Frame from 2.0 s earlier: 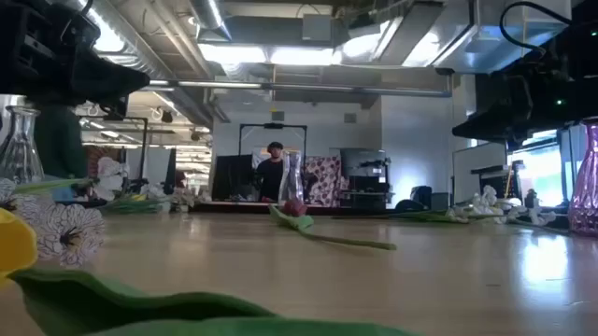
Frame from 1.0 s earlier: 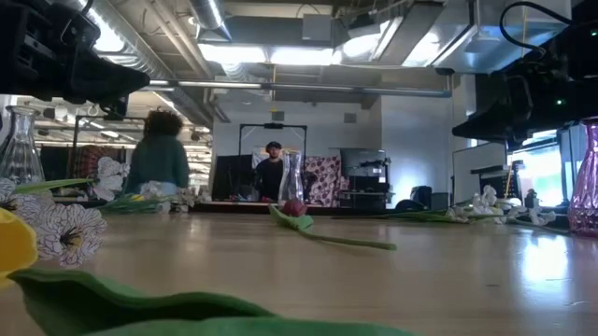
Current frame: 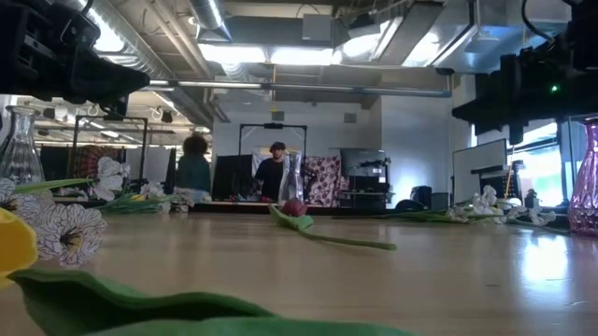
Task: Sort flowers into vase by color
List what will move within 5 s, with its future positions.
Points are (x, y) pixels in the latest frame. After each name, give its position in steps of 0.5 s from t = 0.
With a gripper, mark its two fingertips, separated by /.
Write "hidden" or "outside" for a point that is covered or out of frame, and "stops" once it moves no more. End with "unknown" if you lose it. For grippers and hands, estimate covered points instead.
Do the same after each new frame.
white flower bunch: (462, 212) (462, 212) (462, 212) (458, 212) (445, 209) (398, 173) (329, 66) (312, 60) (301, 80) (289, 120) (286, 122)
robot's left gripper: (147, 82)/(145, 81) (147, 82)/(145, 81) (147, 82)/(145, 81) (147, 82)/(145, 81) (147, 82)/(145, 81) (147, 82)/(145, 81) (147, 82)/(145, 81) (147, 82)/(145, 81) (147, 82)/(145, 81) (147, 78)/(146, 77) (156, 38)/(156, 36)
robot's right gripper: (449, 114)/(449, 114) (421, 124)/(426, 128) (390, 180)/(426, 197) (424, 192)/(457, 204) (422, 214)/(439, 219) (382, 169)/(385, 170) (334, 60)/(334, 60) (306, 48)/(306, 48) (297, 76)/(297, 77) (287, 109)/(293, 111) (304, 80)/(317, 85)

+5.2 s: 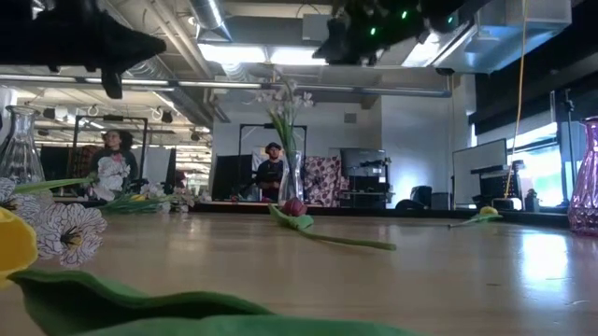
white flower bunch: (155, 201) (155, 201) (155, 201) (155, 201) (155, 201) (161, 201) (179, 169) (236, 60) (275, 20) (286, 19) (290, 21)
robot's left gripper: (167, 49)/(166, 48) (175, 123)/(175, 123) (148, 164)/(150, 164) (164, 183)/(167, 183) (142, 192)/(156, 193) (147, 205)/(160, 208) (173, 189)/(173, 189) (252, 51)/(252, 50) outside outside outside
robot's right gripper: (309, 55)/(322, 61) (313, 35)/(325, 36) (358, 39)/(367, 37) (382, 34)/(390, 37) (383, 35)/(390, 37) (383, 35)/(388, 37) (394, 43)/(395, 34) outside/(363, 0) outside/(303, 4) outside outside

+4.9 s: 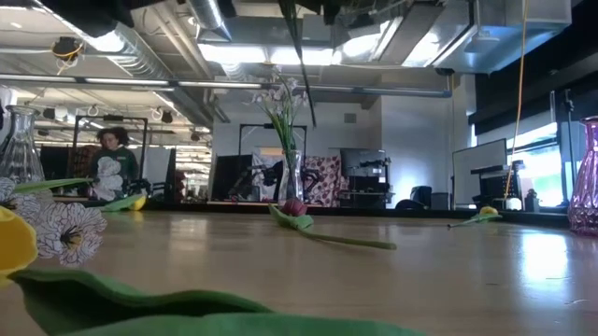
white flower bunch: (291, 21) (290, 22) (309, 27) (319, 50) (307, 66) (307, 69) (305, 64) (303, 68) (299, 99) (301, 116) (301, 119)
robot's left gripper: outside outside (204, 19)/(197, 2) (211, 72)/(209, 59) (216, 80)/(215, 69) (217, 78)/(217, 67) (217, 79)/(217, 67) (217, 80)/(218, 70) (217, 81)/(218, 69) (223, 77)/(224, 66) (219, 88)/(220, 77)
robot's right gripper: outside outside (307, 15)/(308, 15) (314, 49)/(314, 49) (293, 85)/(293, 85) (296, 77)/(296, 77) (298, 72)/(299, 72) (292, 72)/(293, 73) (287, 109)/(288, 109) (290, 108)/(301, 114) (322, 94)/(334, 102)

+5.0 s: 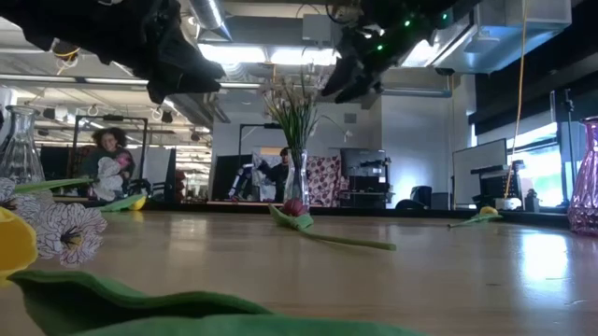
red tulip: (306, 224) (306, 224) (307, 224) (308, 225) (308, 225) (349, 161) (399, 82) (449, 19) (499, 21) (549, 23) (557, 30)
robot's left gripper: (219, 88)/(221, 77) (208, 88)/(207, 74) (189, 93)/(184, 77) (190, 92)/(184, 76) (191, 89)/(184, 74) (192, 85)/(186, 69) (193, 81)/(187, 64) (203, 66)/(198, 52) (215, 26)/(209, 11) (219, 20)/(214, 5) (219, 22)/(214, 6)
robot's right gripper: (321, 94)/(333, 102) (337, 102)/(347, 115) (293, 149)/(320, 167) (278, 207)/(307, 215) (286, 213)/(292, 214) (272, 219)/(286, 223) (274, 136)/(275, 136) outside outside outside outside

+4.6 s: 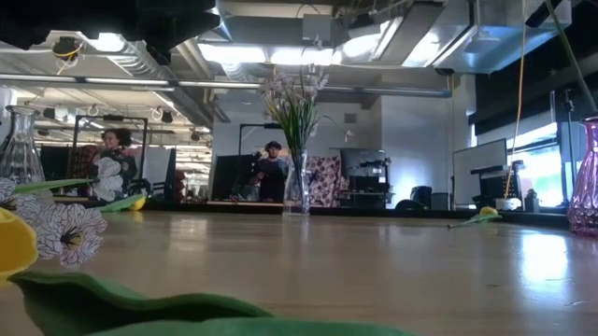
red tulip: (559, 23) (557, 32) (562, 44) (585, 66) (561, 67) (542, 69) (534, 69) stops
robot's left gripper: (219, 20)/(214, 5) (219, 22)/(214, 5) (218, 19)/(214, 2) (221, 15)/outside outside outside outside outside outside outside outside
robot's right gripper: outside outside (548, 15)/(543, 21) outside outside outside outside outside outside outside outside

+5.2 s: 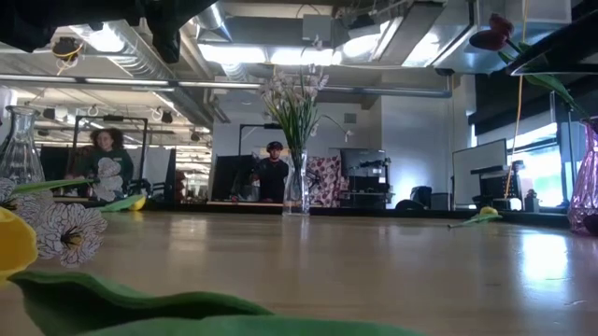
red tulip: hidden hidden hidden hidden hidden (579, 33) (579, 44) (579, 55) (578, 59) stops
robot's right gripper: outside outside outside outside outside (569, 9)/(567, 11) (590, 24)/(555, 46) outside/(545, 0) outside outside outside

